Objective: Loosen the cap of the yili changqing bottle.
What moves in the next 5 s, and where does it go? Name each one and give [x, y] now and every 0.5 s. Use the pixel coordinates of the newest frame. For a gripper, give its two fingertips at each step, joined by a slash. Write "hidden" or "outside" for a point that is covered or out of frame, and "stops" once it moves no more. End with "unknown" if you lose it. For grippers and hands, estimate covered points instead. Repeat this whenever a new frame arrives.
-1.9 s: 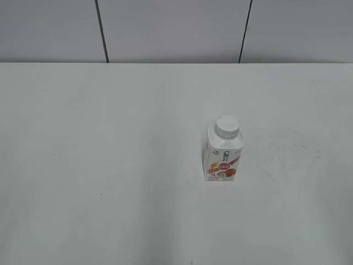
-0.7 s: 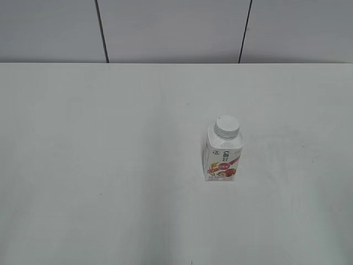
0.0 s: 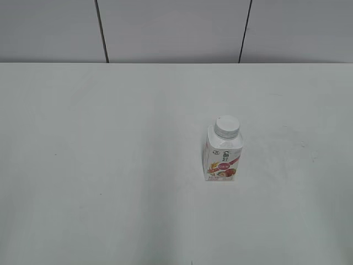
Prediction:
robot's left gripper: outside outside outside outside outside outside/[5, 67] [66, 90]/[81, 100] [125, 120]/[131, 139] [178, 131]/[181, 153] [207, 130]/[212, 157] [214, 130]/[221, 155]

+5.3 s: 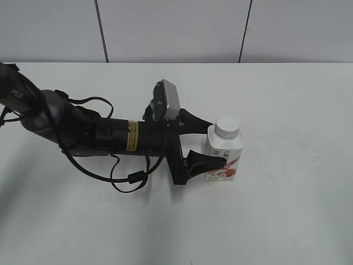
robot's right gripper: outside outside outside outside outside outside [303, 113]/[333, 110] [230, 110]/[259, 106] [215, 124]/[243, 121] [216, 125]/[242, 122] [217, 127]/[237, 125]

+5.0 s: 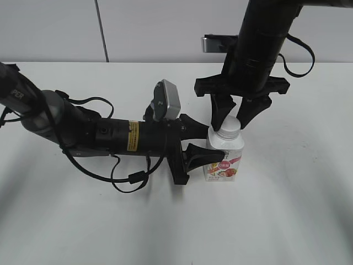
white bottle cap: [228, 126] [228, 126] [233, 119] [242, 106] [285, 116] [313, 133] [303, 148] [299, 154] stops
robot's left gripper: [218, 139]/[223, 155] [218, 139]/[223, 155] [218, 139]/[223, 155] [218, 139]/[223, 155] [218, 139]/[223, 155] [218, 139]/[223, 155] [218, 139]/[223, 155] [218, 139]/[223, 155] [210, 135]/[217, 160] [189, 126]/[192, 151] [119, 82]/[133, 104]
robot's right gripper: [217, 127]/[237, 125] [223, 132]/[230, 119] [228, 130]/[226, 115] [230, 111]/[238, 98] [270, 102]/[290, 98] [302, 129]/[322, 129] [292, 151]/[310, 150] [285, 153]/[316, 152] [288, 150]/[316, 149] [296, 120]/[326, 119] [298, 106]/[328, 105]

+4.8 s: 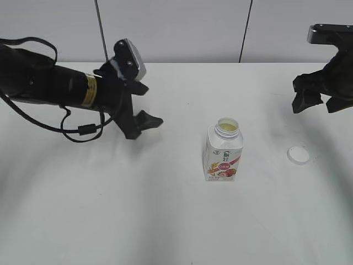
robot's left gripper: [151, 96]/[161, 118] [50, 82]/[72, 97] [8, 102]/[35, 111] outside outside outside stops
robot's right gripper: [297, 110]/[328, 108] [300, 87]/[331, 85] [319, 69]/[350, 64] outside outside outside outside outside stops

